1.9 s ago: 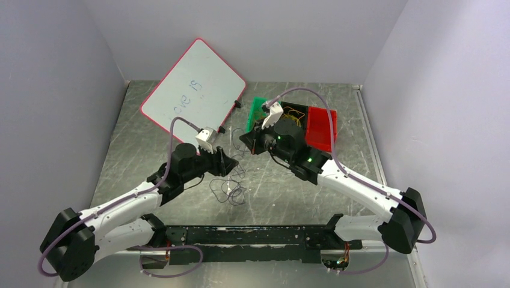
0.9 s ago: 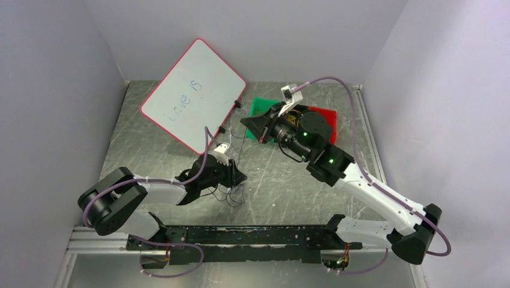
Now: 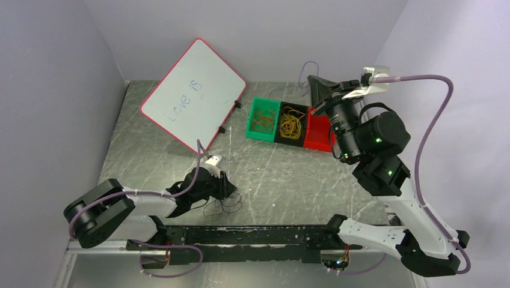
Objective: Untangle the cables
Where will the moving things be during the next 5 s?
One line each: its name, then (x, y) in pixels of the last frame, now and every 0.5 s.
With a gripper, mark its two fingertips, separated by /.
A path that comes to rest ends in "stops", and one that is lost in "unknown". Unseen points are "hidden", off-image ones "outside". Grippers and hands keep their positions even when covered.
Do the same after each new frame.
thin purple cable: (308, 82) (317, 86) (321, 102) (320, 116) (320, 112) (321, 115) (321, 121) (321, 126) (321, 128) stops
robot's left gripper: (234, 187)/(237, 188) (231, 187)/(234, 188) (232, 180)/(232, 180) (232, 171)/(232, 171) (227, 170)/(227, 170) (226, 170)/(226, 170) (223, 172)/(223, 172) stops
robot's right gripper: (311, 75)/(311, 75) (334, 72)/(335, 72) (325, 77)/(325, 77) (341, 72)/(342, 72) (342, 72)/(342, 72) (342, 79)/(342, 79) (330, 94)/(330, 94) (328, 108)/(328, 108) (345, 113)/(345, 113) (347, 113)/(347, 113) (331, 114)/(331, 114)

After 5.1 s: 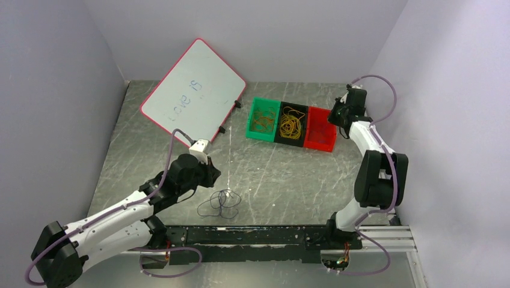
thin purple cable: (220, 204) (220, 204) (220, 204) (220, 204) (220, 204) (220, 204) (223, 196) (231, 178) (225, 180) stops
robot's left gripper: (220, 172)/(220, 172) (219, 171)/(219, 171) (219, 172)/(219, 172) (215, 174)/(219, 175) (210, 178)/(220, 179) (212, 193)/(222, 194) (215, 197)/(215, 197) (228, 172)/(228, 172) (217, 177)/(226, 180) (211, 183)/(221, 186) (209, 182)/(220, 183)
robot's right gripper: (328, 117)/(328, 117) (319, 124)/(319, 124) (318, 122)/(322, 122) (322, 107)/(331, 109) (305, 105)/(314, 106) (290, 124)/(298, 124) (283, 129)/(291, 129) (265, 148)/(271, 146) (242, 172)/(248, 167) (230, 173)/(236, 168) (230, 170)/(235, 166)

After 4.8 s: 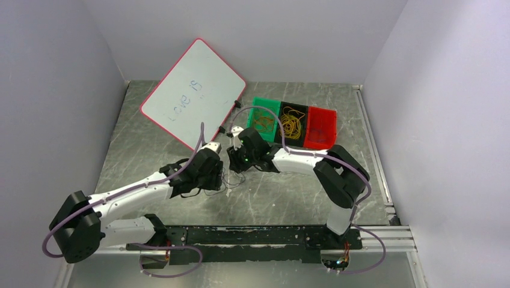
thin purple cable: (226, 181) (226, 181) (223, 177) (232, 166) (230, 163) (235, 165) (235, 161) (242, 133) (270, 126) (282, 132) (265, 157)
robot's left gripper: (210, 181)/(221, 183) (209, 181)/(220, 182) (208, 166)/(220, 168) (218, 144)/(230, 150) (232, 135)/(243, 146) (237, 142)/(245, 149) (236, 157)/(240, 159) (237, 168)/(240, 170) (234, 178)/(236, 179) (230, 177)/(236, 181) (228, 168)/(239, 178)
robot's right gripper: (230, 168)/(235, 164) (230, 172)/(234, 170) (230, 151)/(230, 151) (228, 130)/(228, 130) (224, 124)/(224, 124) (230, 119)/(230, 119) (240, 104)/(240, 104) (262, 79)/(262, 78) (310, 54)/(310, 54) (324, 57)/(324, 57) (278, 99)/(278, 99)

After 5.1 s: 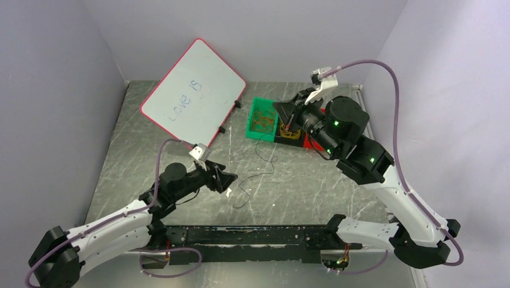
thin purple cable: (259, 165) (254, 173) (234, 177) (229, 178) (229, 179) (229, 180) (229, 181) (229, 180) (232, 176) (242, 153) (284, 121)
robot's left gripper: (225, 166)/(236, 175) (206, 158)/(221, 162) (205, 161)/(220, 164) (203, 161)/(218, 164) (196, 159)/(212, 161) (191, 161)/(208, 162) (190, 161)/(206, 162) (189, 161)/(205, 162) (188, 161)/(204, 162) (188, 162)/(204, 163) (192, 163)/(209, 164)
robot's right gripper: (274, 103)/(274, 103) (246, 148)/(246, 148) (247, 179)/(249, 178) (242, 186)/(249, 180) (232, 182)/(245, 169) (226, 176)/(238, 160) (230, 179)/(241, 162) (231, 177)/(239, 161) (235, 171)/(237, 167) (242, 156)/(242, 156) (291, 115)/(291, 115)

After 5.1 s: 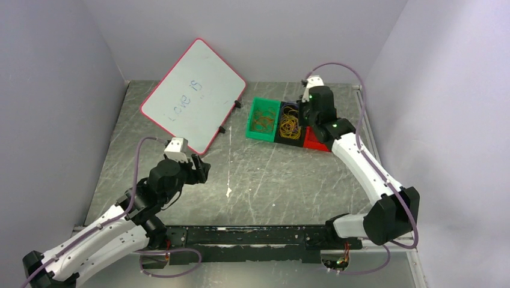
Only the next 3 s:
thin purple cable: (292, 116) (319, 122) (320, 129) stops
robot's right gripper: (299, 114)/(300, 114) (331, 118)/(331, 118) (329, 122)/(329, 122) (326, 127)/(326, 127) (320, 126)/(324, 127) (319, 111)/(333, 112) (311, 98)/(333, 102)

